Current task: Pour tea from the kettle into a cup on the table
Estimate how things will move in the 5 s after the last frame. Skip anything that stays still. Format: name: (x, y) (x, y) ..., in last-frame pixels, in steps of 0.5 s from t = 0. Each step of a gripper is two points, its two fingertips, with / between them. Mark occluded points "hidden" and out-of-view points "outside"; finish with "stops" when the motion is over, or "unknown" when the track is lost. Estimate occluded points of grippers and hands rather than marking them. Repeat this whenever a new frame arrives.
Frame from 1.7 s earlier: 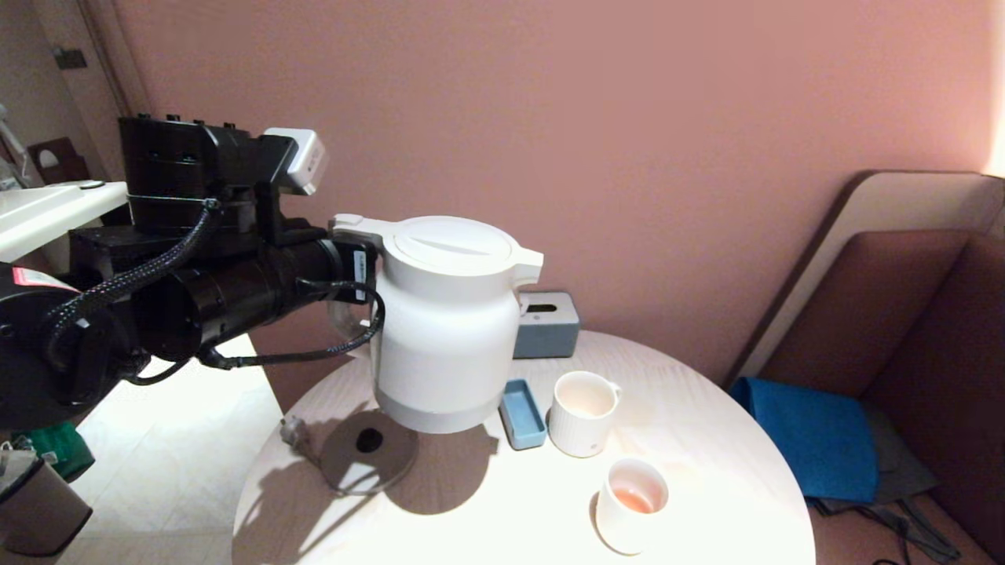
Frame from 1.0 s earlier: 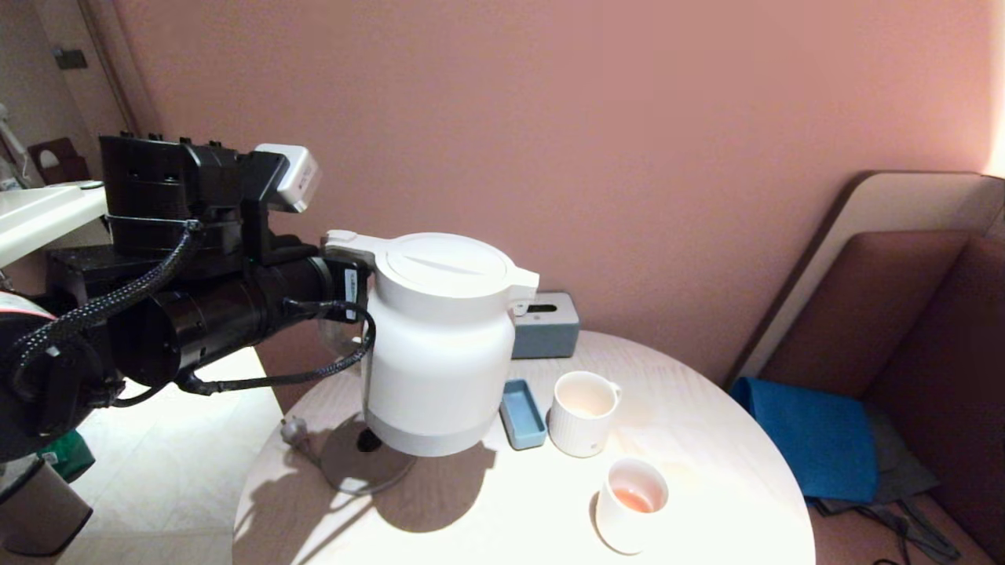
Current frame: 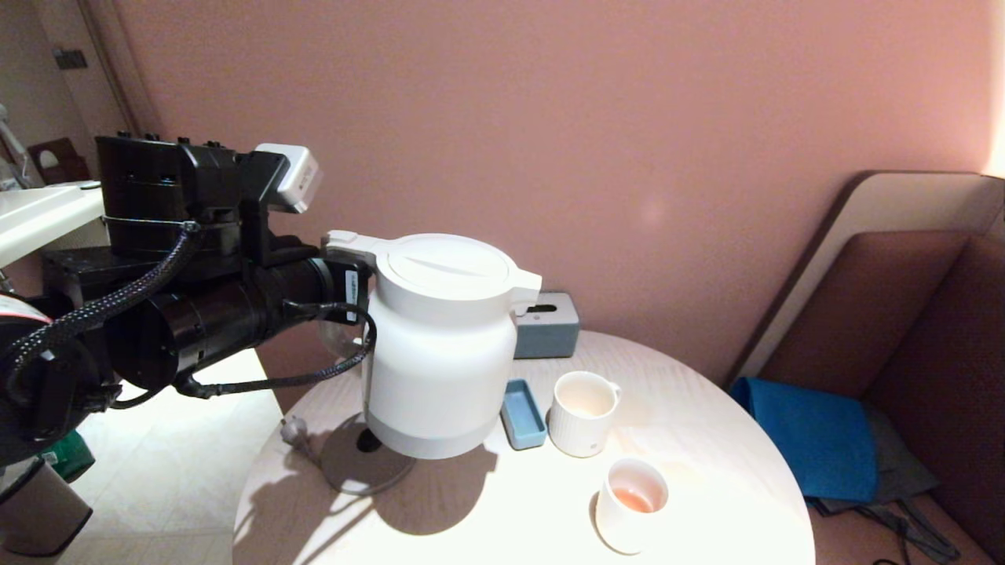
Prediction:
white electric kettle: (435, 345) (458, 337) (481, 329) (492, 333) (502, 332) (509, 333) (511, 340) (509, 345) (501, 345) (501, 340) (506, 326)
robot's left gripper: (353, 246)/(370, 248) (357, 237)/(374, 239) (401, 232)/(417, 236) (430, 244)/(444, 249) (445, 244)/(458, 250) (466, 239)/(478, 246) (471, 249)/(483, 257) (471, 252)/(482, 260) (470, 250)/(480, 259) (473, 240)/(483, 250) (481, 231)/(491, 241)

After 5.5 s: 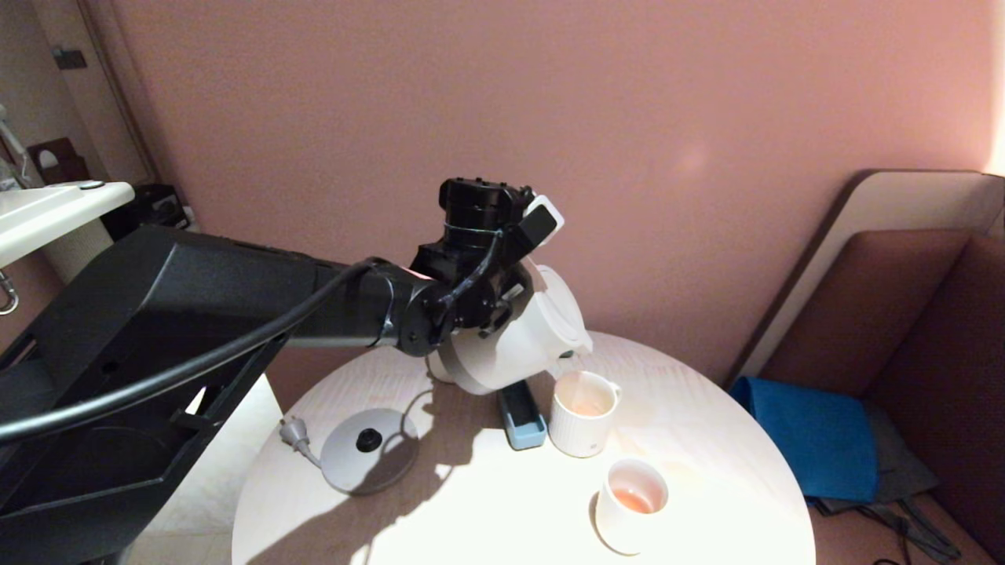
white electric kettle: (512, 325) (516, 329) (517, 333) (512, 338) (510, 339) (512, 338) (517, 339) (515, 329) (464, 322) (369, 364) (288, 399)
robot's left gripper: (492, 228)/(501, 239) (500, 232)/(509, 243) (499, 235)/(508, 245) (498, 242)/(507, 252) (497, 243)/(506, 253) (491, 245)/(500, 255) (479, 248)/(490, 257) (465, 242)/(479, 247) (366, 226)/(385, 230) (214, 255)/(237, 257) (182, 280)/(205, 281)

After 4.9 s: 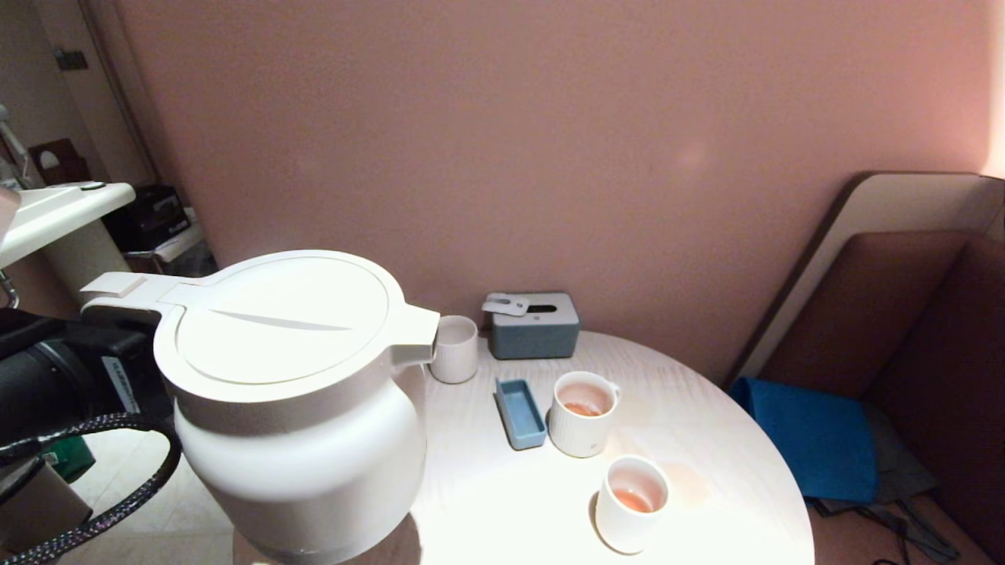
white electric kettle: (286, 400) (306, 385) (329, 372) (345, 385) (352, 392) (354, 393) (356, 395) (358, 397) (358, 400) (354, 407) (353, 411)
robot's left gripper: (182, 279)/(205, 280) (204, 274)/(226, 274) (239, 283)/(256, 283) (266, 313)/(282, 313) (273, 327)/(288, 327) (277, 332)/(291, 331) (285, 347)/(299, 346) (297, 345)/(309, 345) (286, 363)/(299, 362) stops

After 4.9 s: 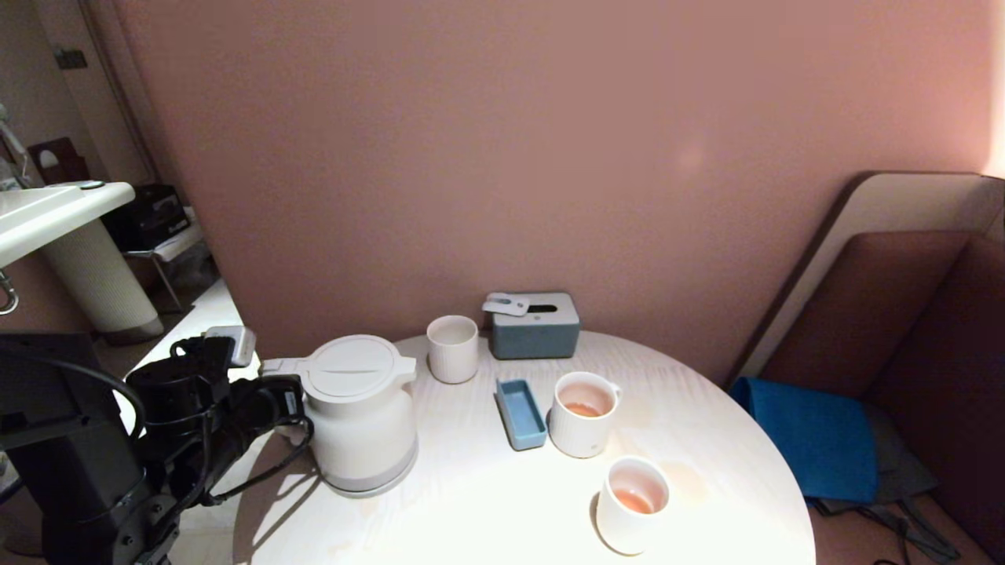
robot's left gripper: (281, 362)/(294, 362) (281, 361)/(305, 361) (269, 367)/(321, 366) (263, 368)/(325, 367) (256, 383)/(323, 382) (244, 397)/(315, 396) (211, 419)/(291, 418) (157, 419)/(252, 419) (24, 454)/(151, 459) outside outside

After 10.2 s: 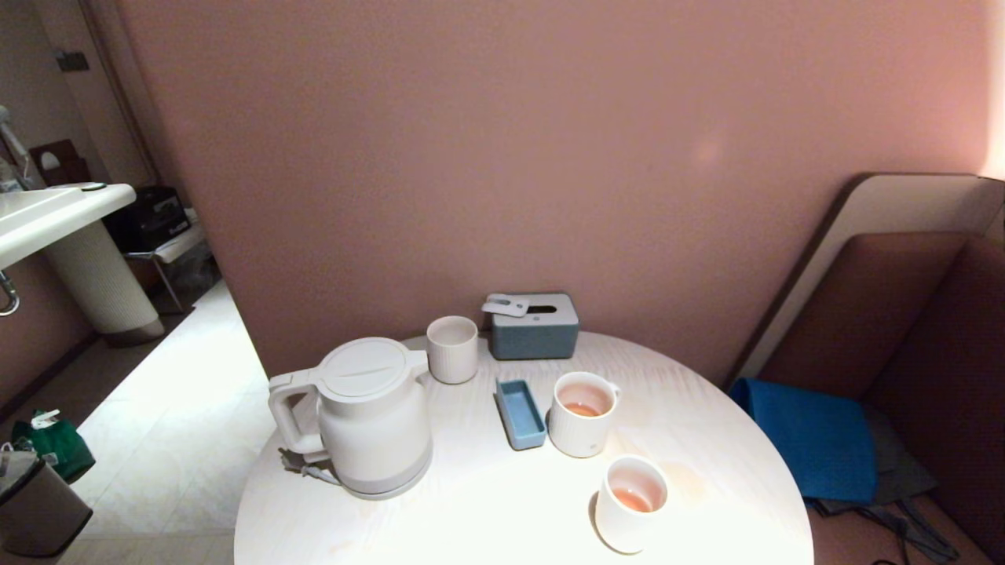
white electric kettle: (366, 416) (366, 416) (366, 416) (359, 411) (351, 406) stops
robot's right gripper: outside outside outside outside outside outside outside outside (840, 404)/(842, 402) (714, 422)/(715, 421) (679, 408)/(680, 407)

